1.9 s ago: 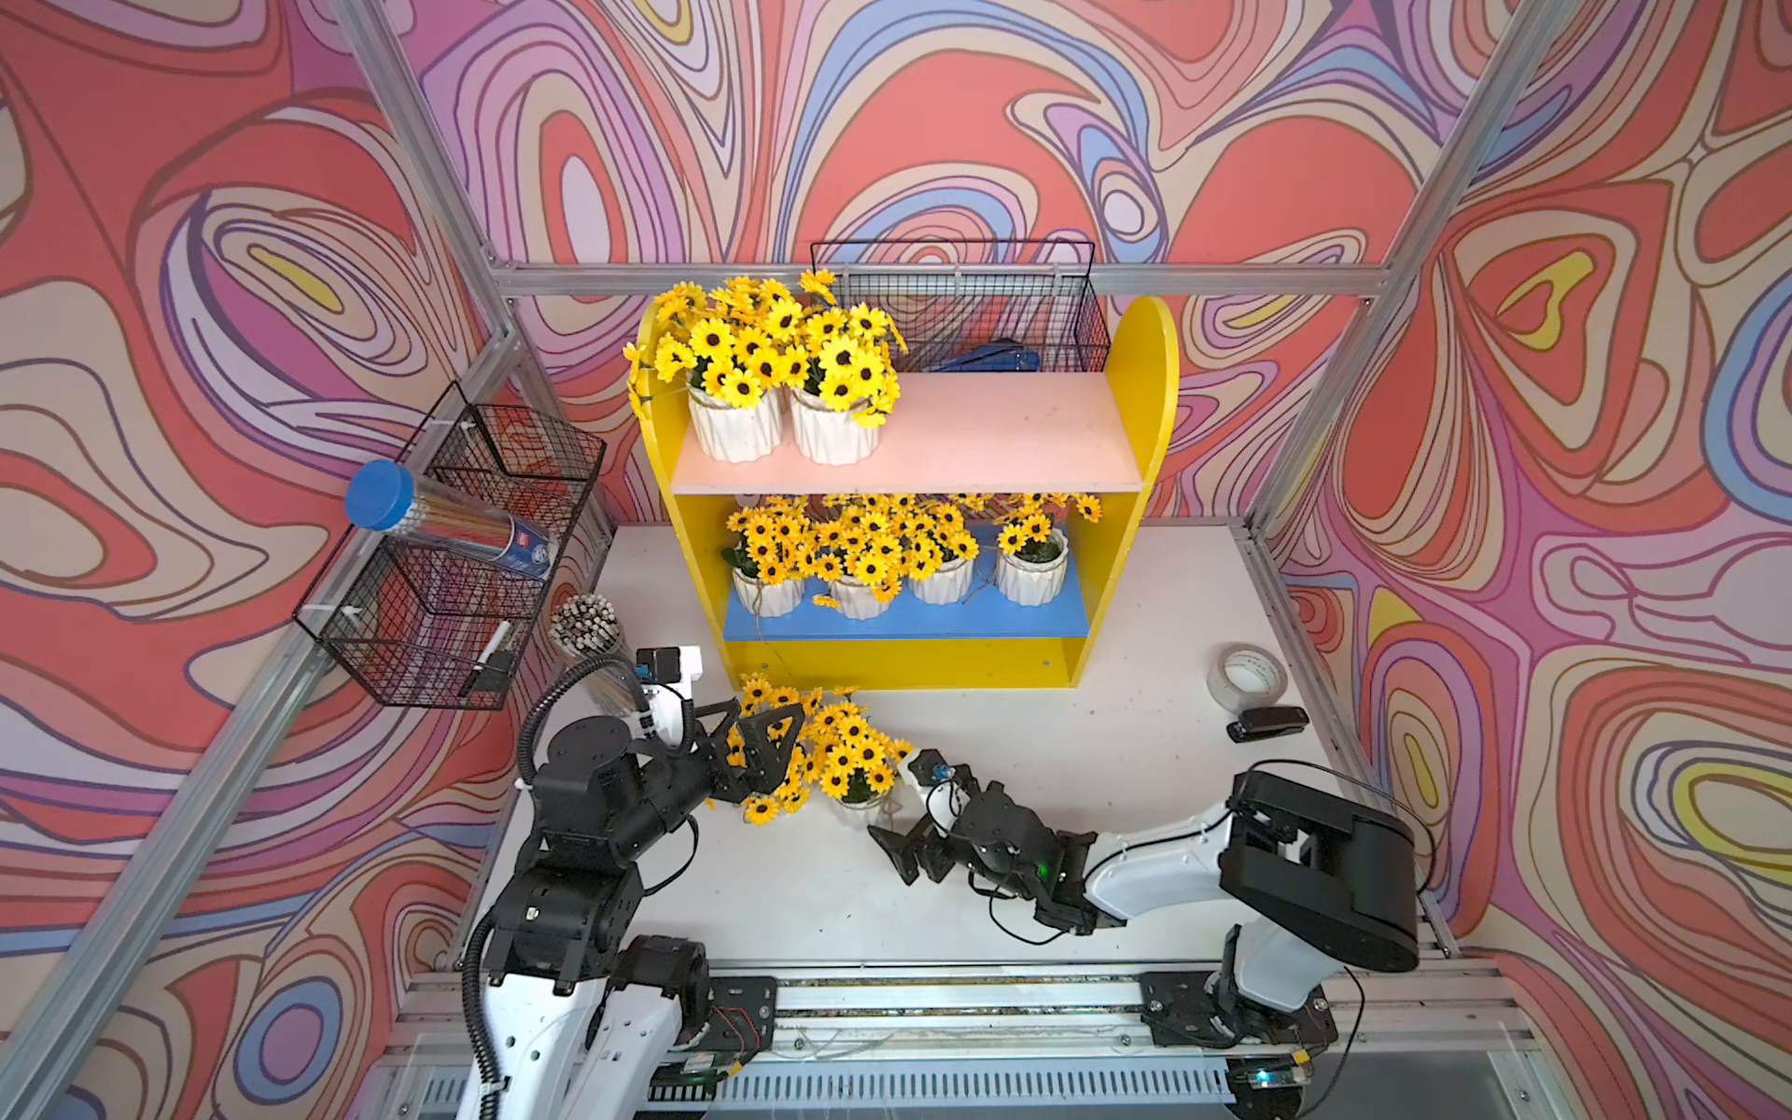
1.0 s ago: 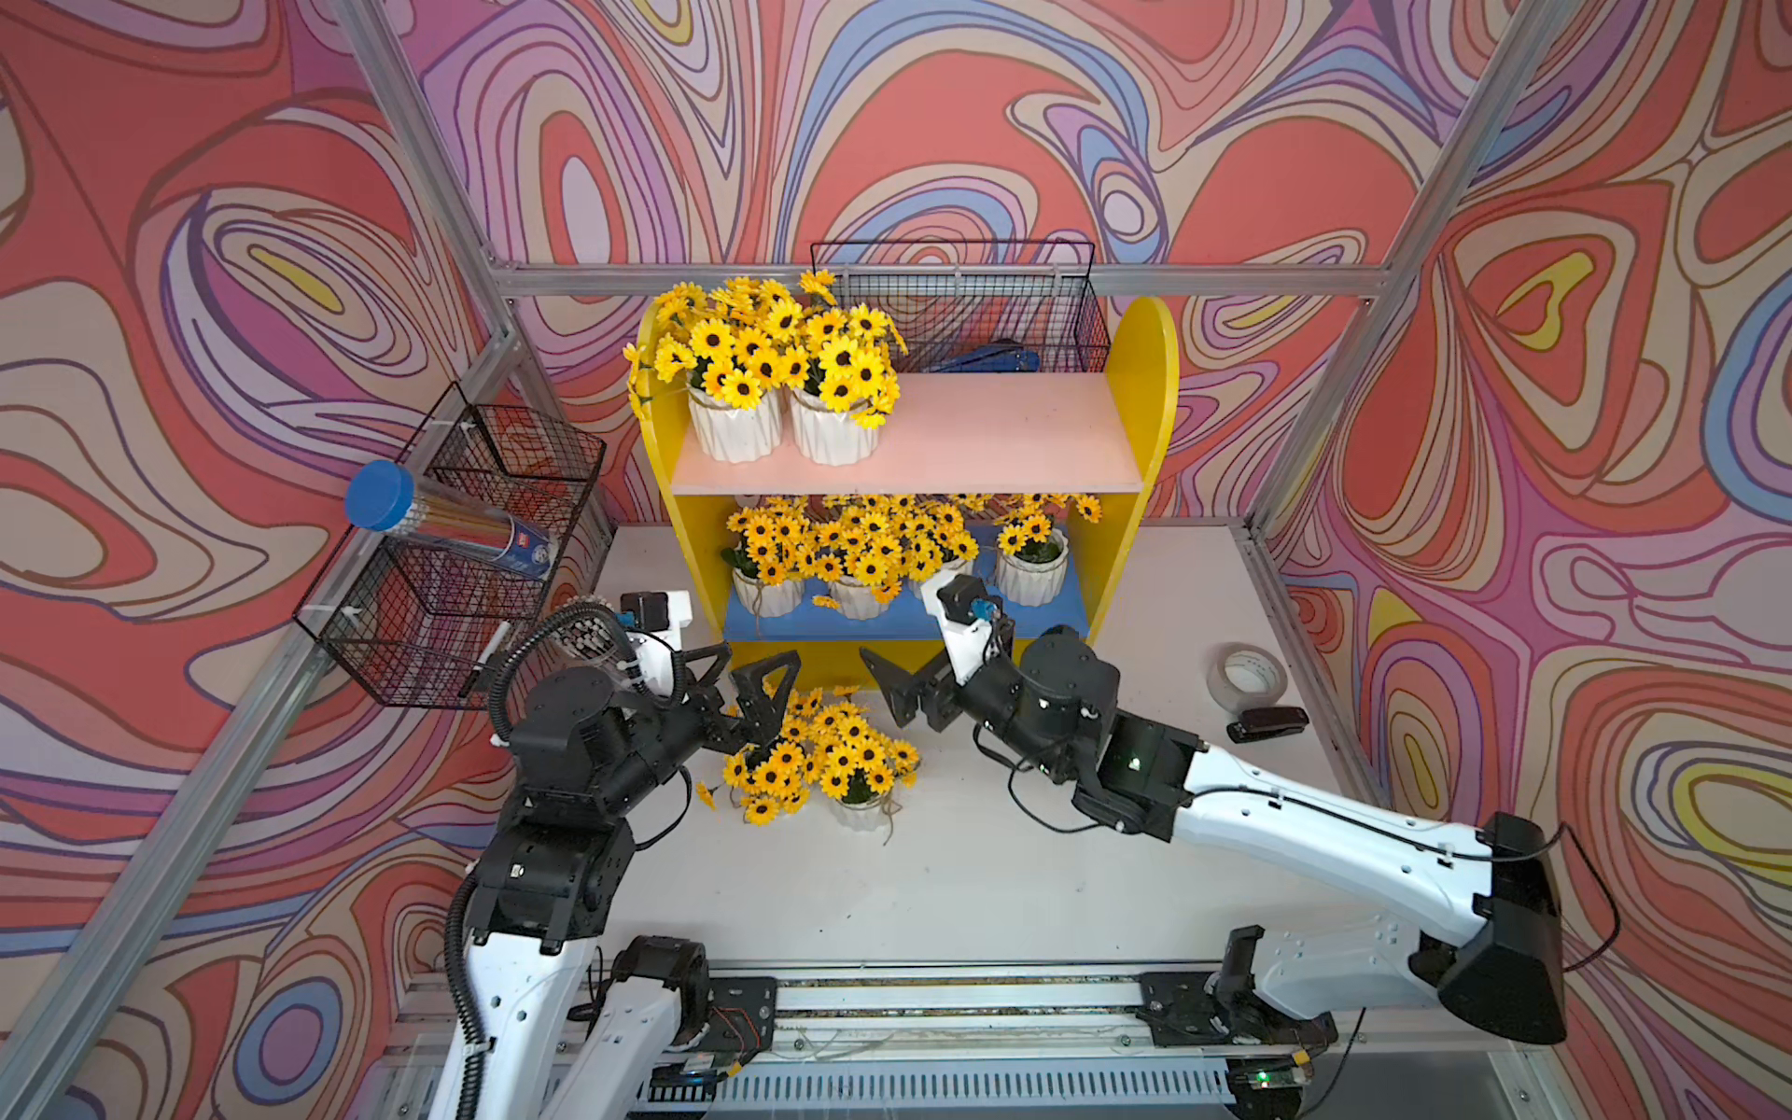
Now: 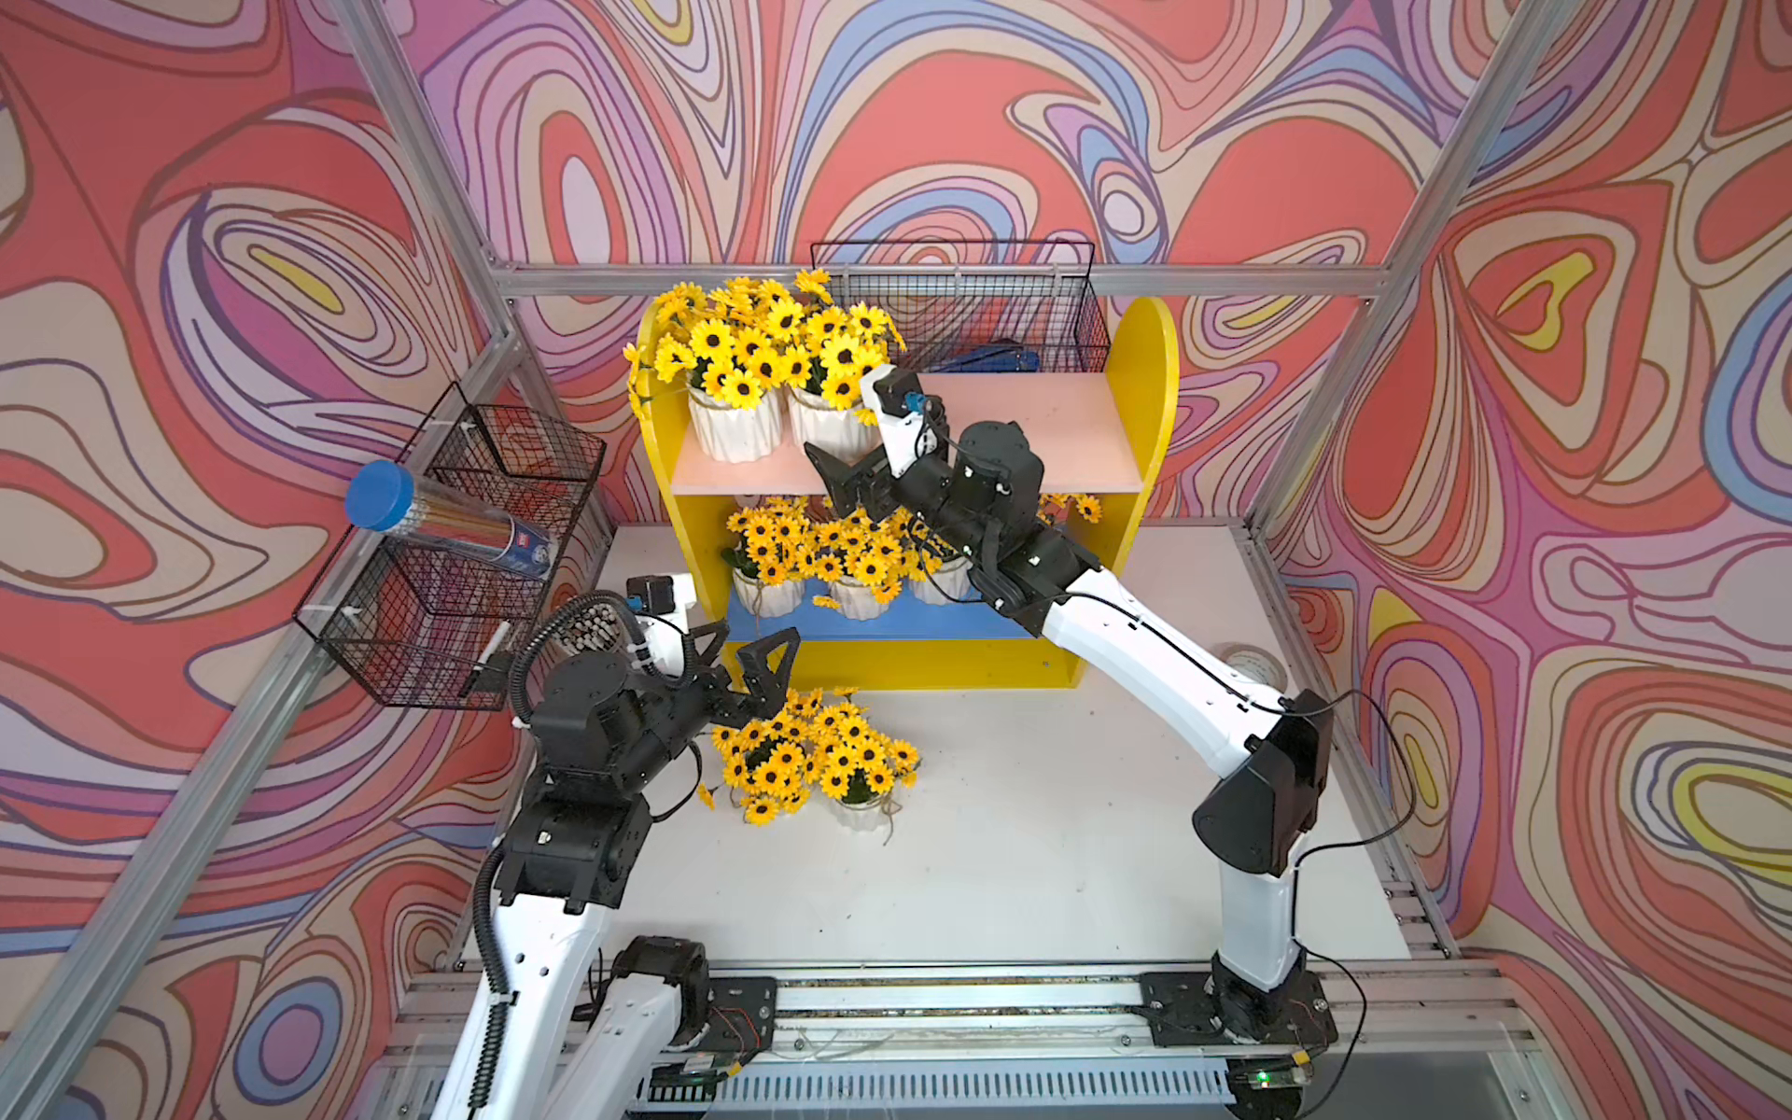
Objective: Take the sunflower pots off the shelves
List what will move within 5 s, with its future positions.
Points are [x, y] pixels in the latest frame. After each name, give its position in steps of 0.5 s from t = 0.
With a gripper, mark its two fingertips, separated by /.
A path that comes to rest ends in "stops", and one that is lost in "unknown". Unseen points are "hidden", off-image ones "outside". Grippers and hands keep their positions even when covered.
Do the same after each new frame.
white sunflower pot: [834, 378] [834, 378] [830, 376] [826, 375] [830, 377] [848, 383] [861, 388] [884, 387] [933, 407] [988, 508] [1027, 608]
robot's left gripper: [728, 625]/[797, 633] [731, 624]/[798, 631] [732, 624]/[799, 632] [732, 623]/[798, 631] [733, 624]/[799, 632] [735, 624]/[800, 632] [737, 625]/[801, 633] [739, 625]/[802, 634] [739, 624]/[803, 633] [741, 626]/[804, 634] [770, 632]/[829, 640]
robot's right gripper: [809, 444]/[876, 395] [818, 396]/[887, 349] [800, 403]/[862, 356] [795, 400]/[852, 359] [794, 396]/[849, 357] [816, 403]/[875, 362] [831, 410]/[890, 369] [848, 405]/[910, 361] [902, 431]/[966, 384] [951, 539]/[1013, 488] [999, 626]/[1060, 583]

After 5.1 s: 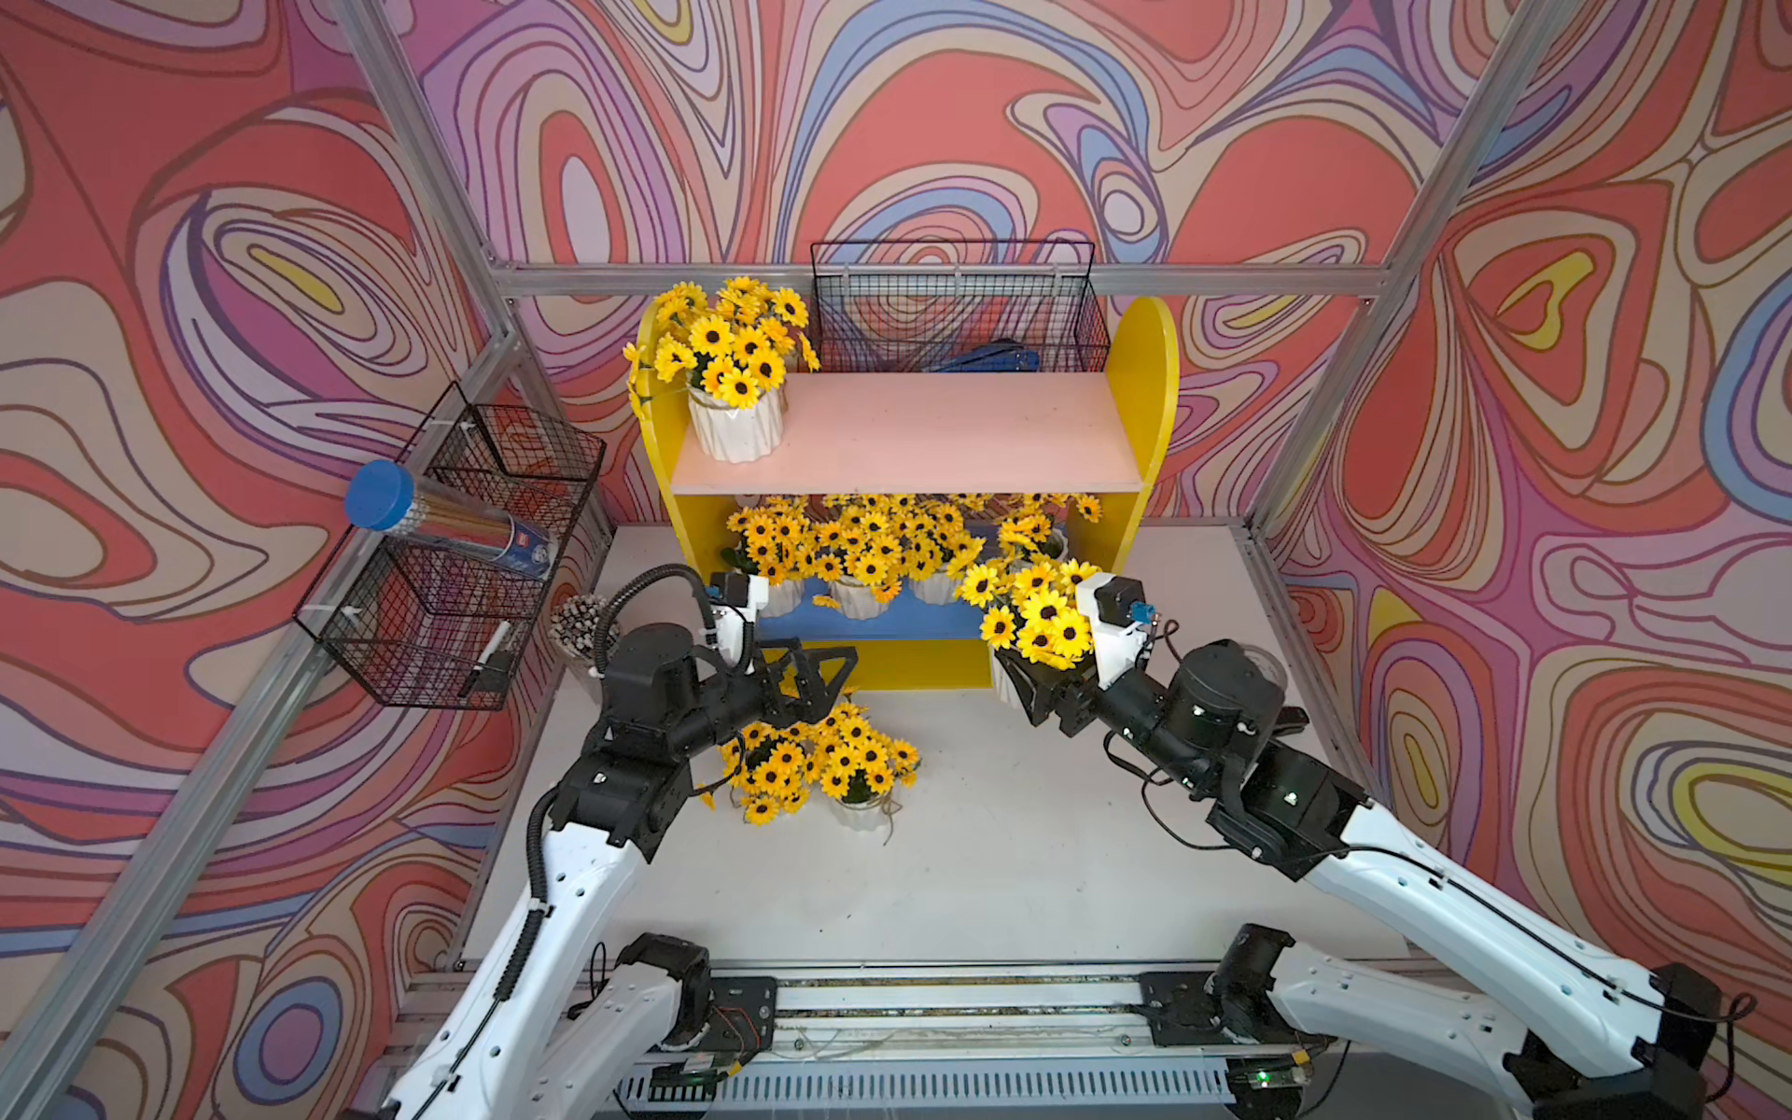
white sunflower pot: [1033, 627] [1008, 675] [983, 722] [954, 736] [946, 748] stops
robot's left gripper: [800, 644]/[855, 654] [895, 704]/[944, 736] [892, 709]/[941, 743] [887, 707]/[938, 742] [880, 705]/[933, 741] [874, 704]/[928, 741] [852, 692]/[912, 728] [824, 701]/[889, 737] [746, 596]/[833, 625] [746, 424]/[846, 445] [693, 428]/[794, 441]
robot's right gripper: [999, 645]/[1058, 605] [988, 724]/[1041, 697] [963, 750]/[1013, 727] [919, 759]/[970, 729] [926, 769]/[979, 744] [921, 769]/[976, 745] [927, 808]/[986, 774] [955, 849]/[1010, 811] [999, 808]/[1056, 781] [988, 747]/[1056, 712] [1019, 719]/[1093, 684]

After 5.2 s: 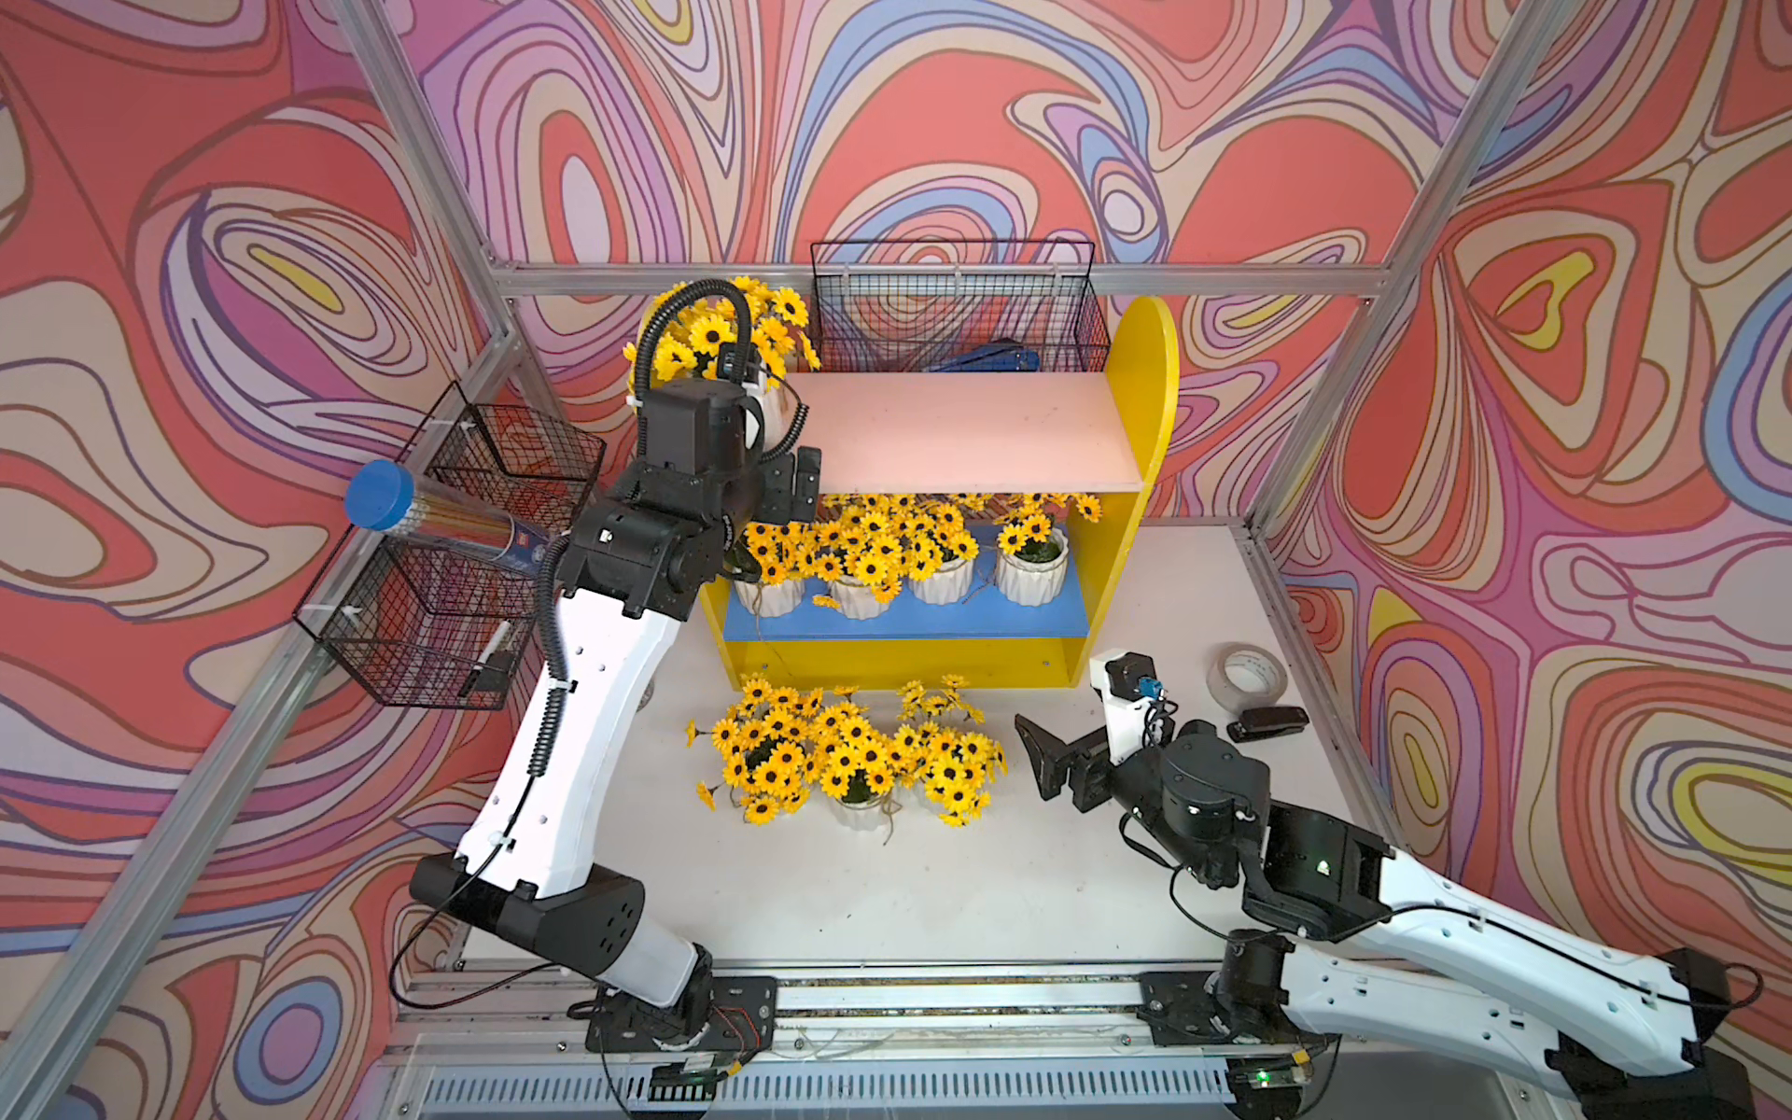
white sunflower pot: [725, 370] [725, 370] [725, 370] [728, 365] [730, 359] [731, 358] [731, 357] [732, 356] [735, 358] [752, 365] [797, 379]
robot's left gripper: [712, 445]/[807, 458] [700, 424]/[794, 431] [698, 403]/[791, 410] [700, 394]/[791, 399] [702, 384]/[792, 387] [701, 383]/[789, 383] [702, 371]/[790, 371] [702, 365]/[786, 365] [703, 365]/[787, 367] [721, 374]/[804, 382] [775, 387]/[856, 405]

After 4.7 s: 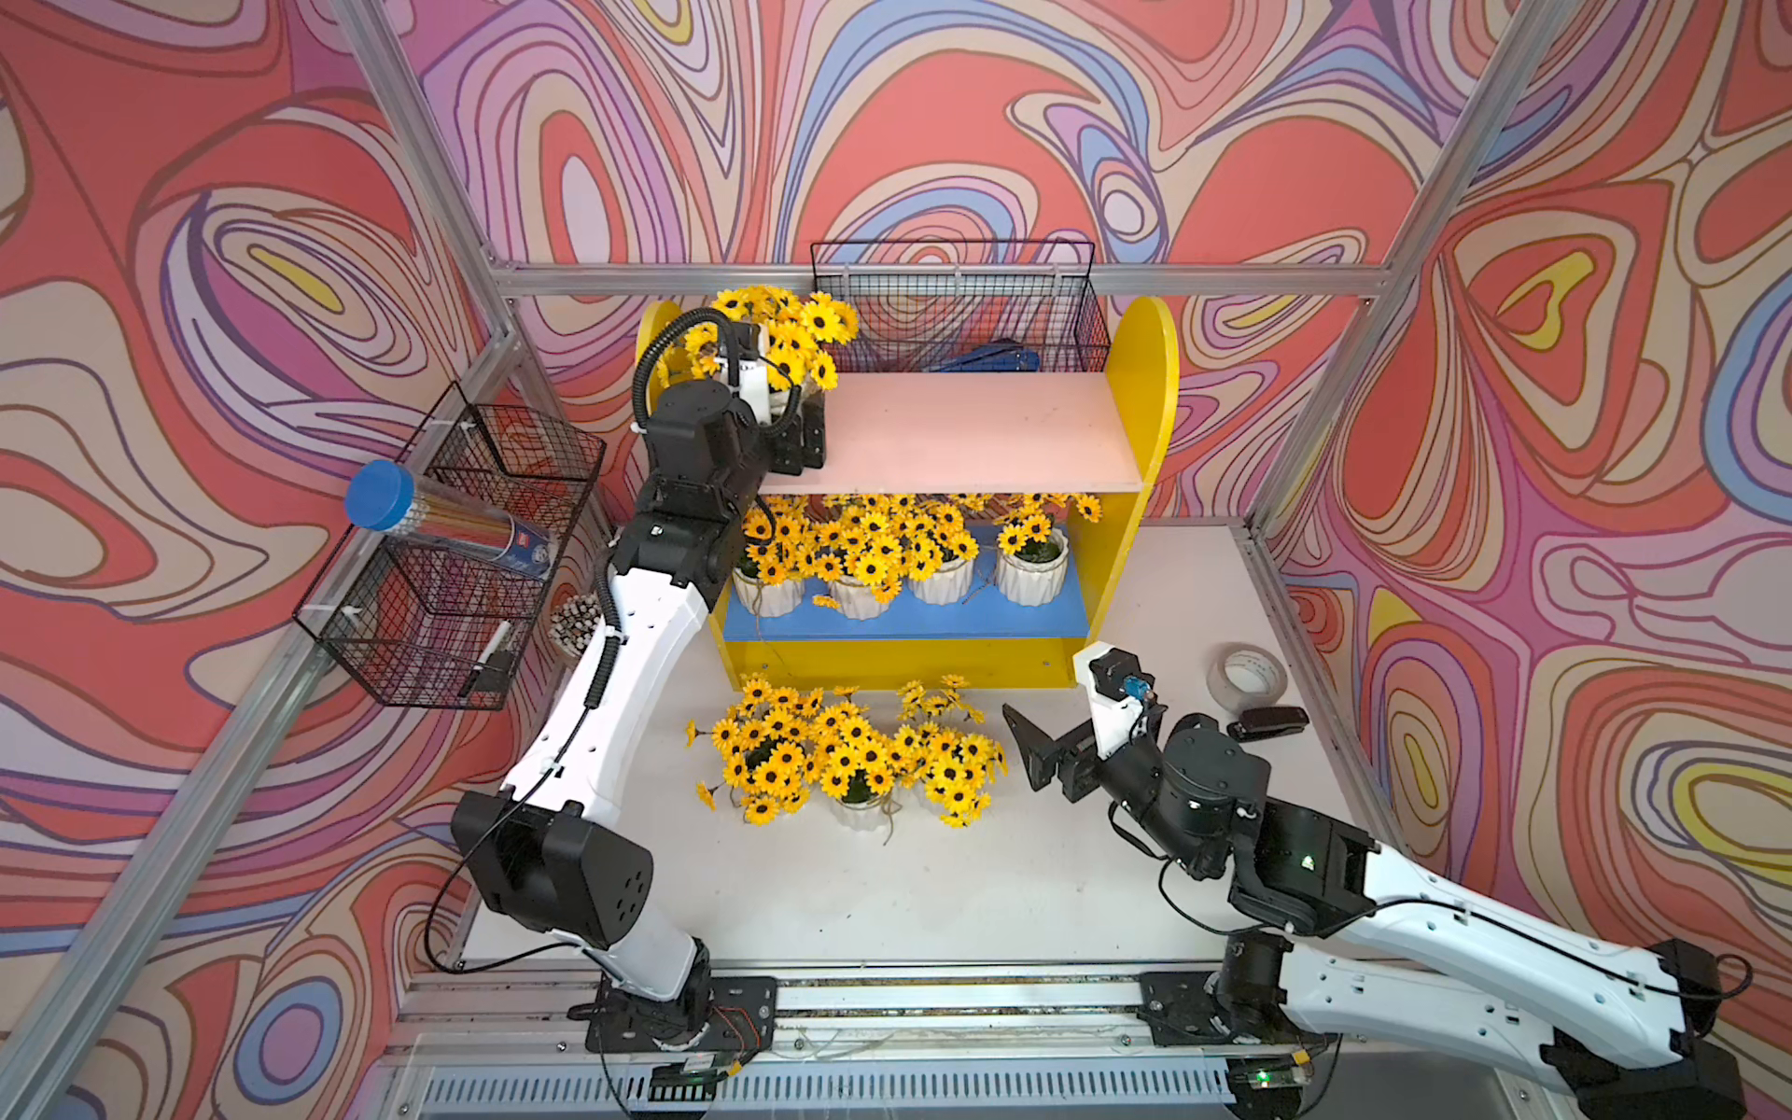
white sunflower pot: [767, 372] [818, 384] [874, 400] [933, 462] [1002, 554] [1049, 641] [1079, 692] [1093, 718] [1103, 739] stops
robot's left gripper: [741, 380]/[823, 393] [795, 390]/[875, 411] [854, 405]/[931, 435] [906, 438]/[983, 482] [970, 544]/[1038, 601] [1012, 638]/[1074, 692] [1048, 689]/[1106, 739] [1062, 716]/[1118, 760] [1076, 744]/[1130, 787] stops
robot's right gripper: [1006, 708]/[1079, 664] [1033, 677]/[1113, 643] [1064, 637]/[1150, 614] [1132, 587]/[1224, 592] [1191, 581]/[1285, 605] [1240, 586]/[1337, 621] [1266, 599]/[1363, 639] [1252, 605]/[1350, 642] [1239, 604]/[1336, 638] [1226, 607]/[1322, 636] [1210, 611]/[1305, 637]

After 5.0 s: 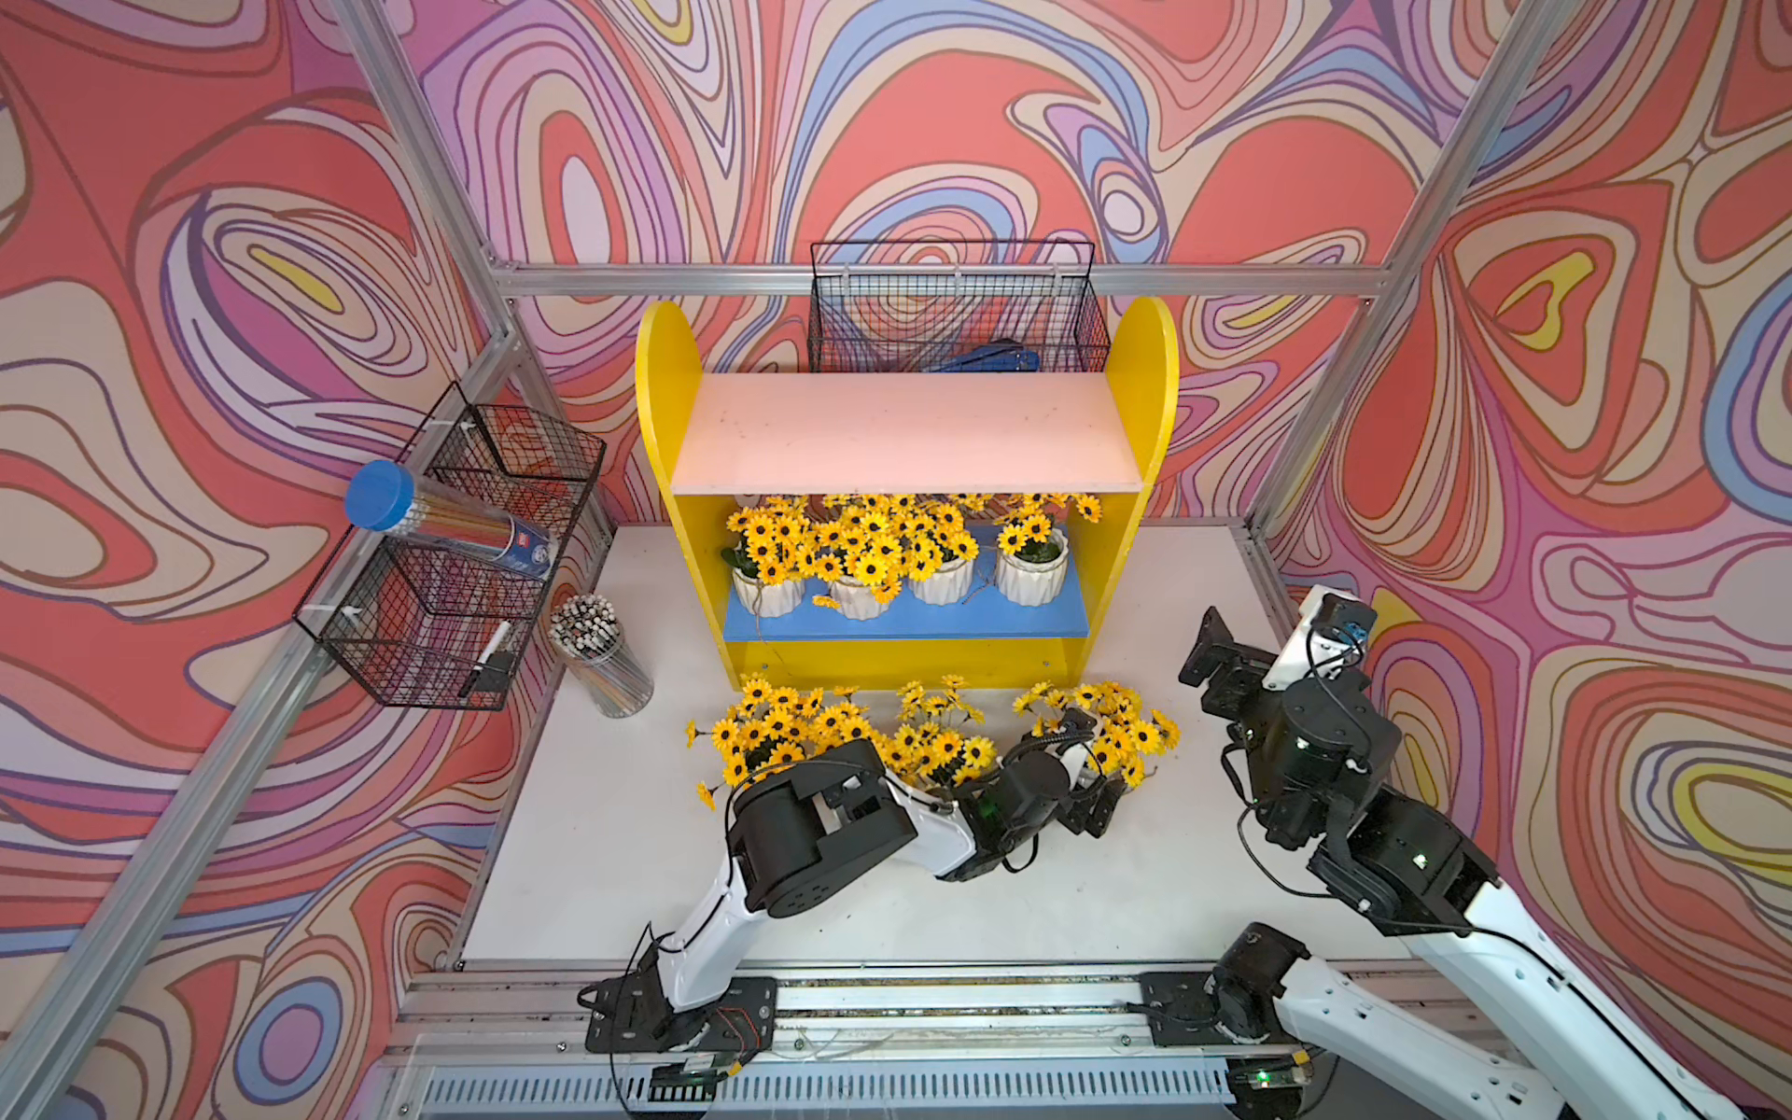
white sunflower pot: [1095, 745] [1092, 755] [1089, 765] [1086, 773] [1086, 776] [1086, 776] [1086, 776] [1083, 764] [1070, 727] stops
white sunflower pot: [860, 767] [860, 767] [860, 767] [860, 767] [860, 767] [860, 767] [860, 767] [869, 755] [883, 727] stops
robot's left gripper: [1072, 741]/[1129, 782] [1049, 746]/[1112, 785] [1043, 760]/[1103, 806] [1028, 778]/[1092, 827] [1007, 820]/[1071, 878] [972, 854]/[976, 857] [878, 838]/[881, 839] [836, 839]/[840, 839] [873, 795]/[876, 795] [883, 803]/[887, 803] [787, 835]/[790, 834]
robot's right gripper: [1210, 611]/[1305, 637] [1189, 629]/[1280, 649] [1170, 628]/[1261, 641] [1163, 632]/[1252, 642] [1164, 648]/[1251, 656] [1172, 743]/[1173, 743] [1148, 831]/[1149, 832] [1080, 828]/[1081, 829] [1071, 778]/[1072, 779] [1070, 757]/[1071, 757] [974, 863]/[975, 863]

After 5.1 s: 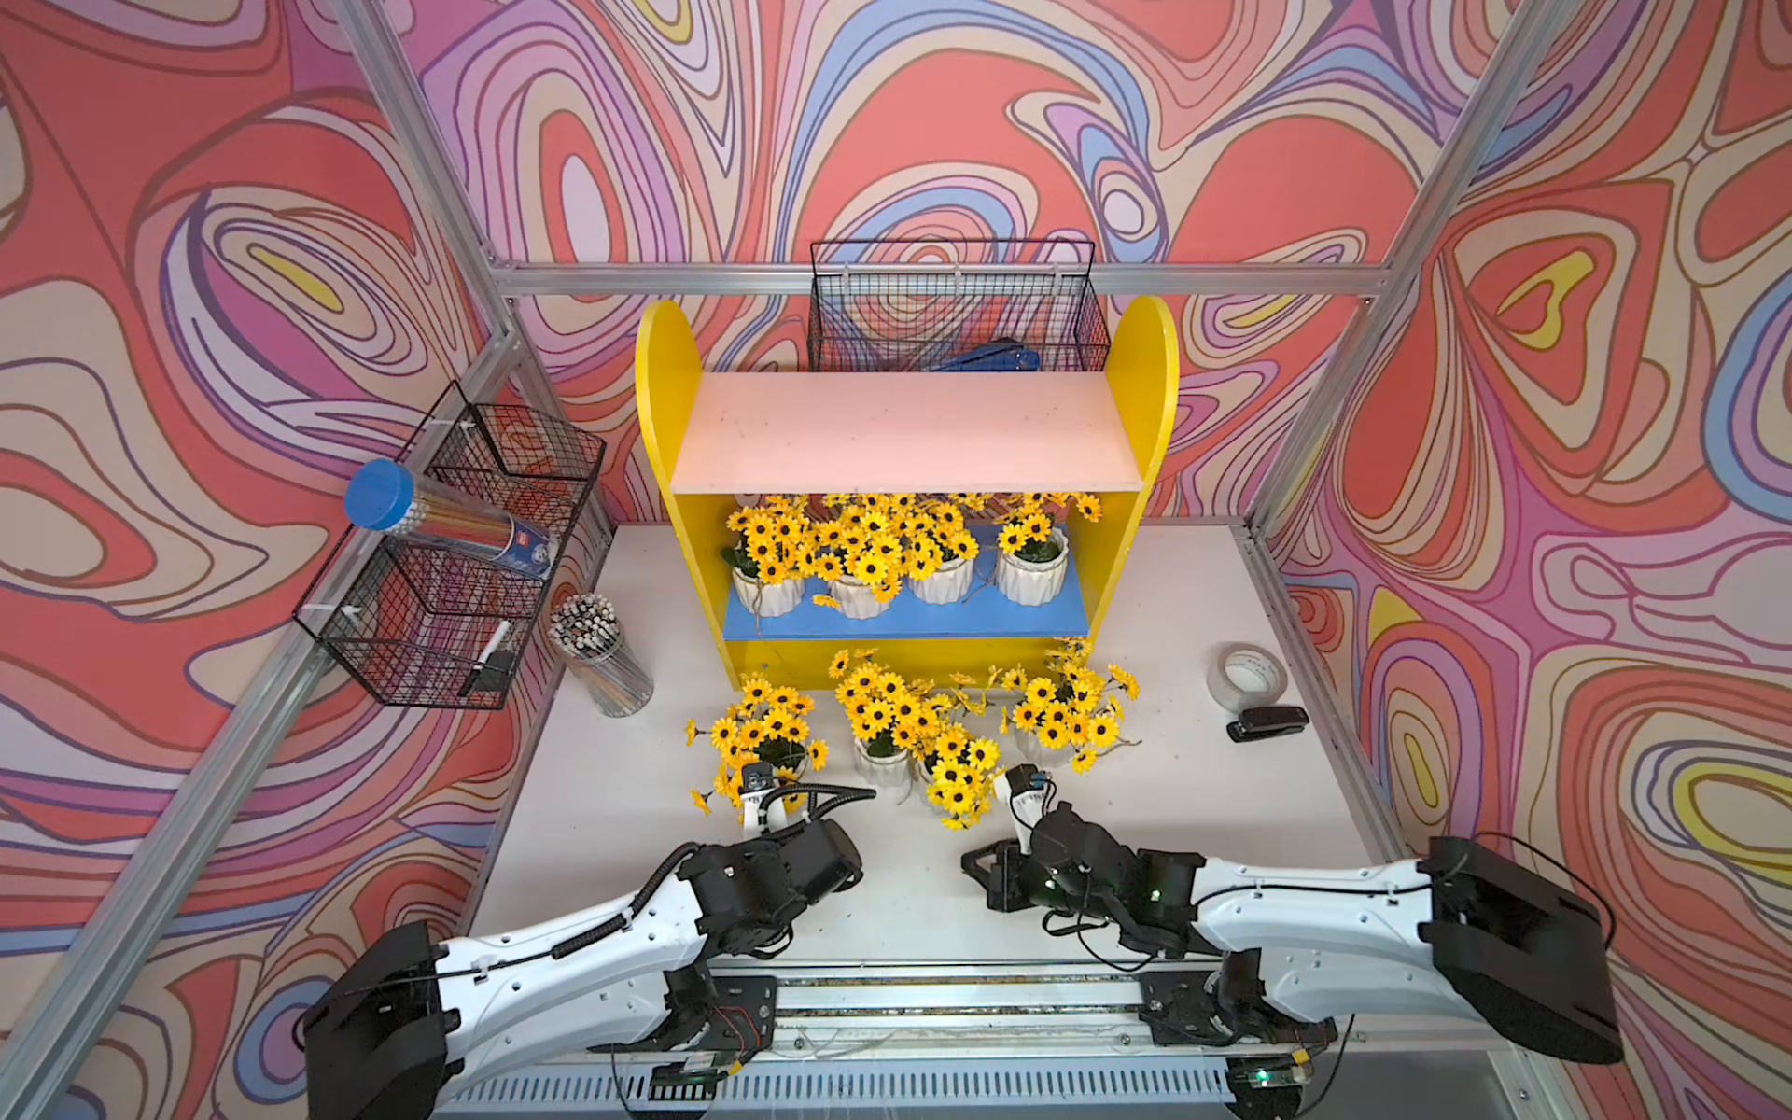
white sunflower pot: [958, 759] [955, 752] [961, 732] [969, 707] stops
white sunflower pot: [764, 753] [764, 742] [774, 726] [786, 708] stops
robot's left gripper: [780, 834]/[783, 834] [758, 812]/[761, 811] [792, 783]/[795, 782] [821, 762]/[823, 762] [863, 798]/[866, 798] [895, 775]/[898, 775] [899, 746]/[902, 746] [858, 761]/[860, 761] [744, 723]/[824, 719] [688, 714]/[776, 712] [685, 714]/[774, 714]
robot's right gripper: [964, 861]/[964, 861] [926, 821]/[927, 821] [945, 773]/[945, 773] [966, 749]/[966, 750] [1017, 787]/[1018, 788] [1068, 762]/[1069, 763] [1060, 740]/[1061, 740] [1081, 722]/[1094, 724] [1024, 631]/[1081, 625] [1004, 588]/[1074, 587] [997, 562]/[1066, 563]

